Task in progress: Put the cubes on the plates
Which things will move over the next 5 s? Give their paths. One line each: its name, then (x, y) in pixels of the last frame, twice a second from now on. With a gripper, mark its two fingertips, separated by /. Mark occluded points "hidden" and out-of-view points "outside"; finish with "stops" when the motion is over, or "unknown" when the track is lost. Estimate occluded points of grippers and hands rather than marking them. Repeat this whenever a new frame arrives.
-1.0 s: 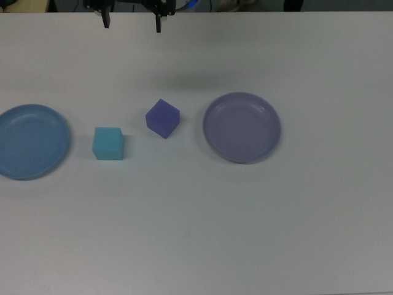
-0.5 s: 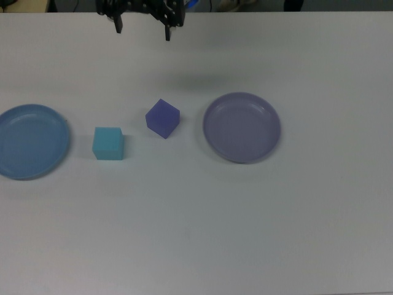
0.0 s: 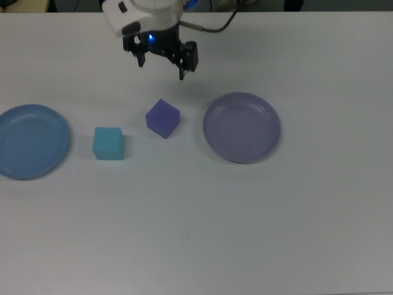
purple cube: (163, 119) (163, 119) (164, 121) (167, 107) (235, 105) (236, 128) stops
light blue cube: (109, 144) (109, 144) (109, 144) (109, 144) (109, 144) (109, 144) (109, 144) (109, 144) (102, 144) (94, 144) (97, 147)
gripper: (144, 66)/(181, 77) (152, 106)/(181, 122) (155, 118)/(179, 130) (157, 105)/(181, 110) (220, 107)/(243, 106) (223, 128)/(248, 126) (205, 114)/(243, 114) (103, 112)/(141, 121) (94, 144)/(129, 152) (79, 143)/(114, 152) (84, 146)/(108, 151)

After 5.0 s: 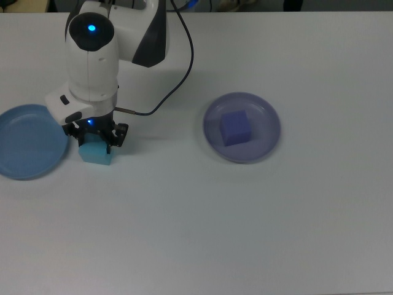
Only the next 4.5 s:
light blue cube: (97, 147) (38, 133) (20, 132) (22, 140) (23, 143) stops
gripper: (84, 146)/(108, 151) (22, 126)/(48, 133) (4, 127)/(28, 134) outside/(31, 132) (38, 84)/(80, 92) (113, 38)/(158, 43) (127, 42)/(170, 47) (127, 42)/(171, 46) (122, 38)/(167, 42) (122, 38)/(167, 42)

